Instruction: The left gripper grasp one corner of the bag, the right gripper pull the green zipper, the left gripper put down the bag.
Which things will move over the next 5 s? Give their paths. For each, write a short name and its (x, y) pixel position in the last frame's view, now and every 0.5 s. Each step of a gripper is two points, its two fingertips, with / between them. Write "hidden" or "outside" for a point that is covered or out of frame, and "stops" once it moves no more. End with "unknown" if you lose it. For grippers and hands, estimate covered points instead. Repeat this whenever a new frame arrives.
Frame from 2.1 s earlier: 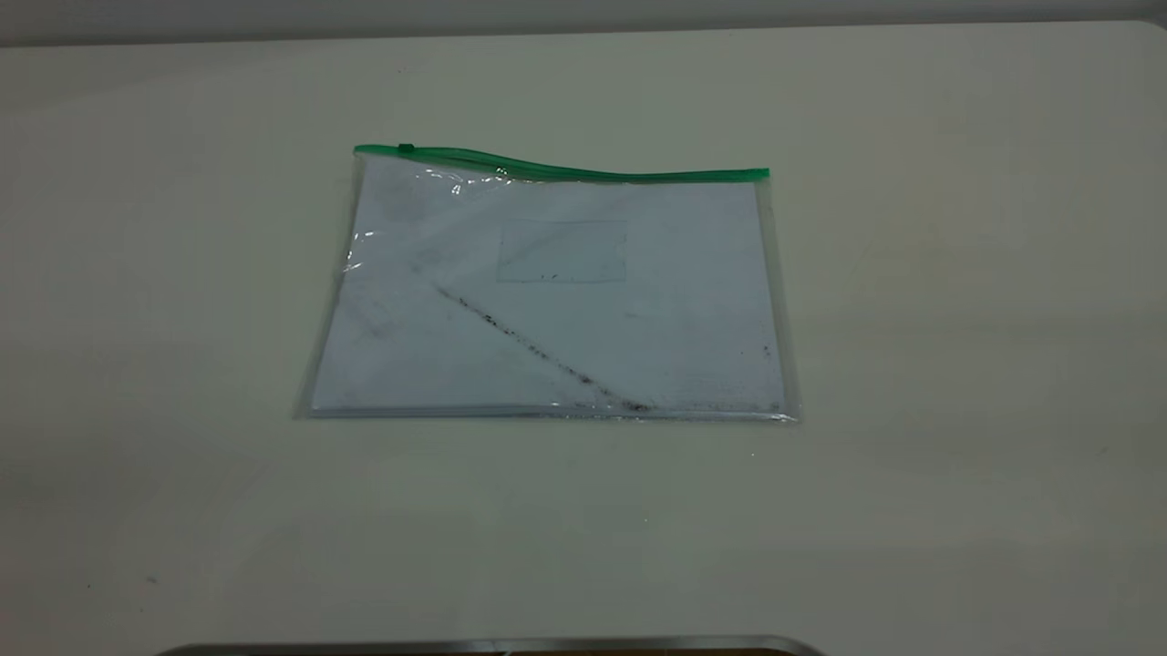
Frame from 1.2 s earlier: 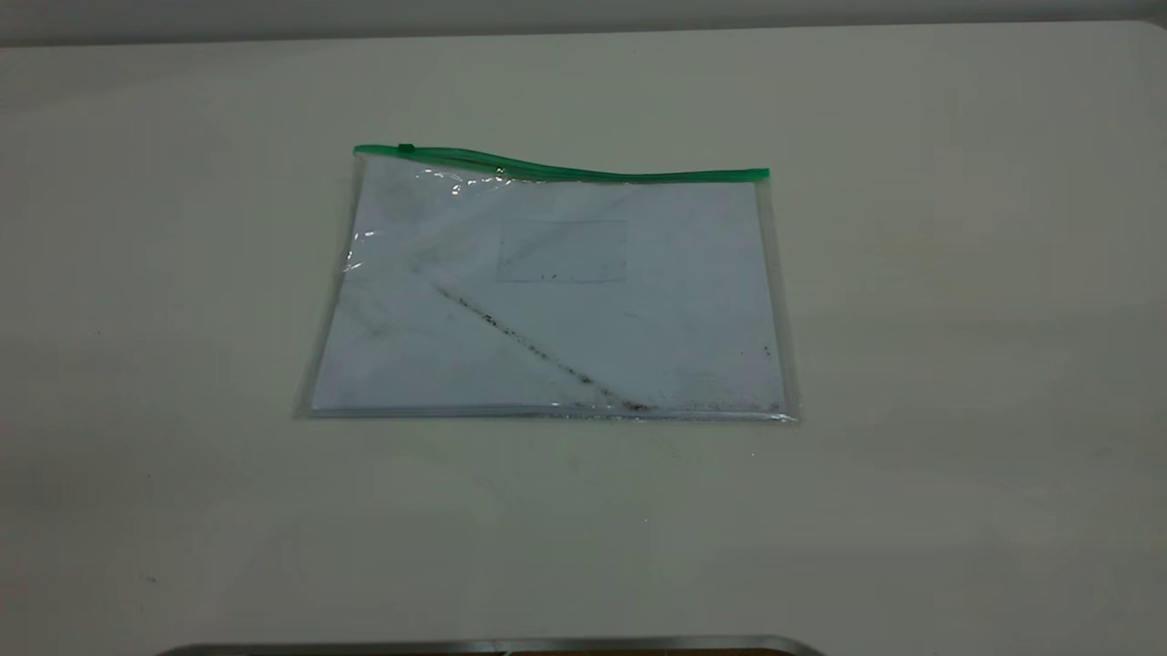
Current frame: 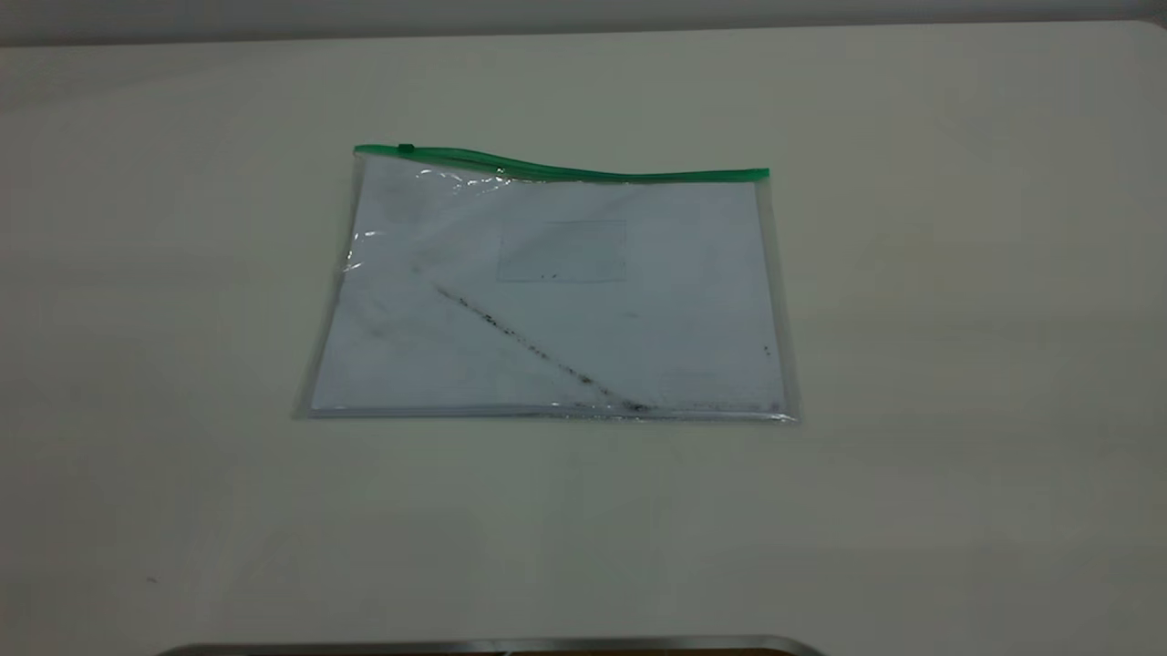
clear plastic bag with green zipper: (552, 292) (552, 292) (552, 292) (552, 292) (552, 292) (552, 292) (552, 292) (552, 292) (552, 292) (552, 286) (527, 272)
robot's left gripper: outside outside outside (152, 56)/(223, 37) (253, 151)/(308, 138) (313, 171)/(360, 157) (340, 172)/(385, 154) (359, 195)/(401, 176) (383, 209)/(421, 187) (409, 189)/(416, 186) (422, 134)/(423, 135)

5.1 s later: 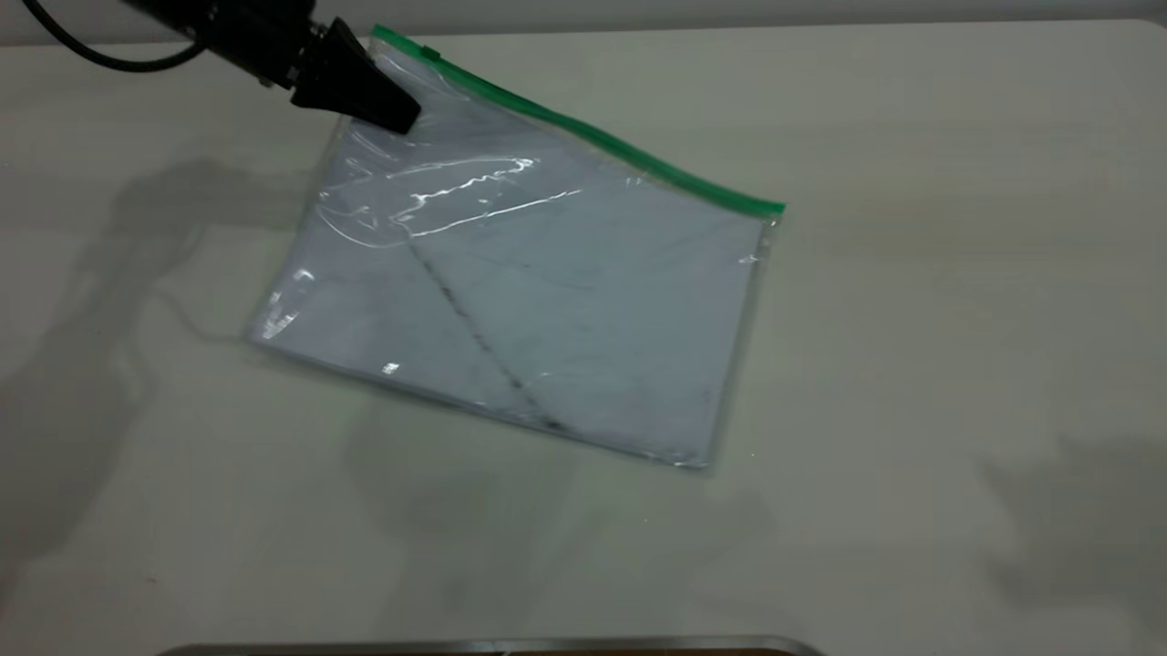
clear plastic bag with green zipper: (520, 268) (526, 298) (576, 350) (613, 349) (649, 347) (683, 344) (704, 333) (702, 332) (685, 322) (666, 323) (650, 321)
robot's left gripper: (415, 120)/(415, 122) (468, 128)/(467, 132) (552, 157)/(549, 162) (626, 164)/(623, 169) (683, 142)/(680, 148) (686, 139)/(683, 145) (703, 122)/(700, 128) (700, 121)/(697, 127) (682, 114)/(680, 120) (673, 118)/(670, 123) (660, 119)/(658, 123)
robot's right gripper: outside outside (790, 68)/(827, 49) (684, 118)/(718, 94) (680, 102)/(718, 79) (690, 96)/(715, 81) (692, 99)/(711, 88) (702, 95)/(704, 93) (709, 109)/(712, 108) (710, 130)/(713, 129) (707, 140)/(710, 139)

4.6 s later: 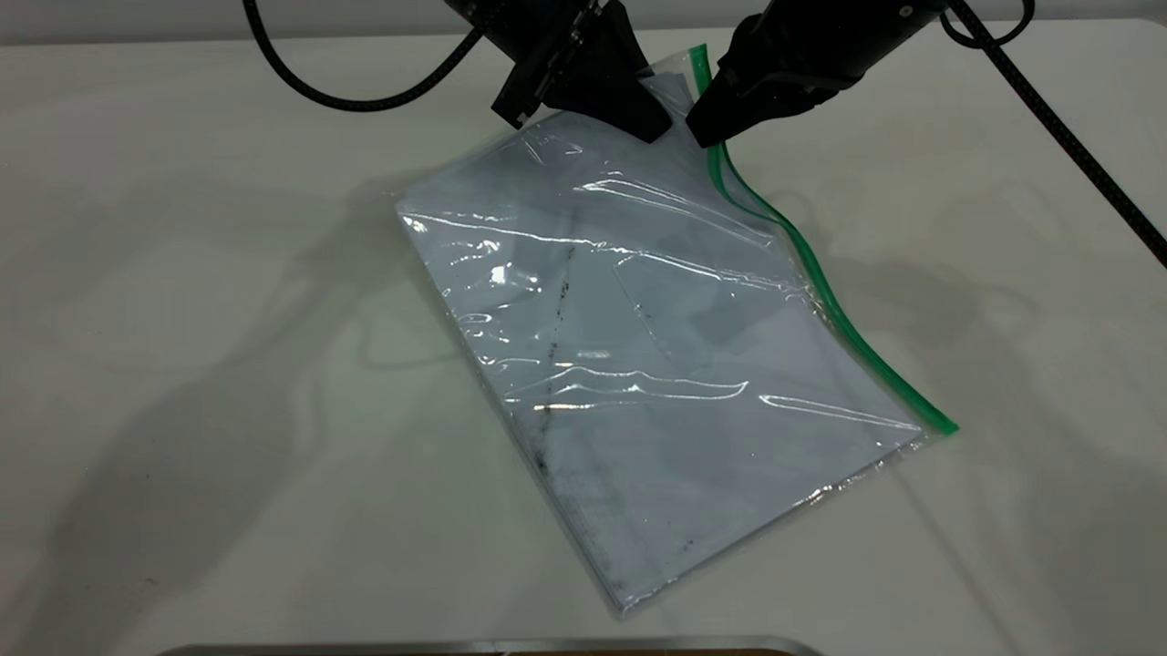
clear plastic bag with green zipper: (660, 328) (646, 319) (629, 307) (615, 289) (609, 275) (620, 280) (609, 283) (574, 277) (573, 296) (582, 317) (582, 317)
robot's left gripper: (670, 122)/(668, 128) (659, 117)/(656, 122) (646, 97)/(644, 101) (628, 81)/(626, 86) (602, 62)/(600, 67) (568, 69)/(567, 73) (550, 72)/(548, 77) (506, 88)/(504, 92) (525, 80)/(521, 104) outside outside
robot's right gripper: (709, 142)/(712, 140) (706, 140)/(710, 138) (701, 137)/(705, 135) (720, 158)/(725, 155) (751, 196)/(755, 193) (819, 256)/(824, 252) (892, 309)/(898, 305) (943, 346)/(950, 341) (899, 323)/(937, 303) (856, 100)/(900, 73) outside

